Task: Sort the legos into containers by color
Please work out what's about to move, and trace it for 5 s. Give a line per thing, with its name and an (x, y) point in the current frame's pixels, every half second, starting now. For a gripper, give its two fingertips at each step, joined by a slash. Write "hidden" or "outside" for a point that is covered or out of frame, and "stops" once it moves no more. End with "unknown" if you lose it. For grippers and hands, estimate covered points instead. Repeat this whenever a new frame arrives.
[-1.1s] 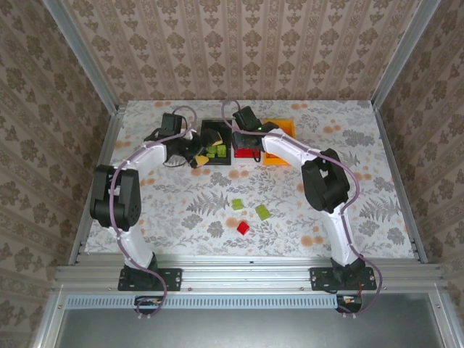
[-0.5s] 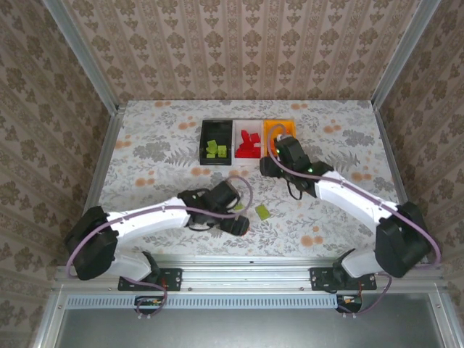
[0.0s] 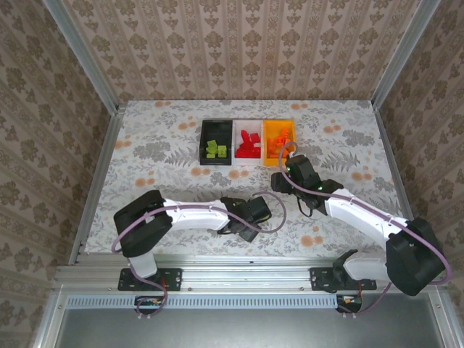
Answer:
small green lego brick: hidden hidden (237, 204) (237, 204) (237, 204) hidden hidden hidden hidden (220, 141) (221, 137)
robot's left gripper: (237, 219)/(250, 230) (243, 223)/(249, 228) (248, 151)/(255, 154) (250, 141)/(257, 143) (237, 136)/(262, 141) (222, 201)/(245, 200) (230, 201)/(241, 200) (232, 190)/(237, 190) (217, 129)/(222, 128) (213, 128)/(231, 128) (181, 121)/(206, 115)
robot's right gripper: (276, 178)/(294, 178) (277, 175)/(294, 175) (292, 178)/(308, 182) (291, 178)/(307, 184) (290, 176)/(305, 182) (288, 176)/(303, 181) (288, 175)/(303, 180) (287, 176)/(302, 181) (281, 183)/(295, 187) (274, 181)/(290, 183) (251, 200)/(268, 195)

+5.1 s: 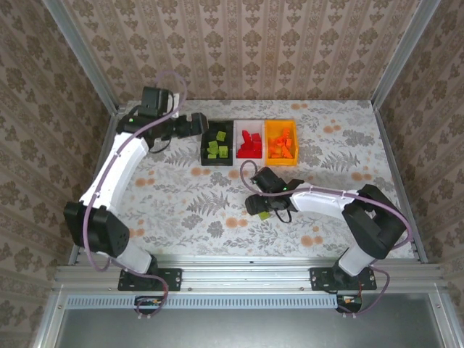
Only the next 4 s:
rectangular green lego brick: (262, 212) hidden hidden hidden (223, 143) stops
robot's left gripper: (180, 130)/(204, 125) (171, 140)/(192, 131) (160, 138)/(183, 130) (160, 140)/(183, 131) (160, 141)/(184, 133) (158, 145)/(186, 148) (136, 174)/(162, 173) (144, 165)/(169, 166) (145, 164)/(169, 165)
robot's right gripper: (251, 205)/(267, 200) (258, 209)/(265, 206) (217, 157)/(224, 153) (218, 137)/(225, 134) (221, 142)/(235, 134) (258, 173)/(285, 164) (300, 165)/(329, 160) (308, 171)/(334, 168) (310, 159)/(335, 158)

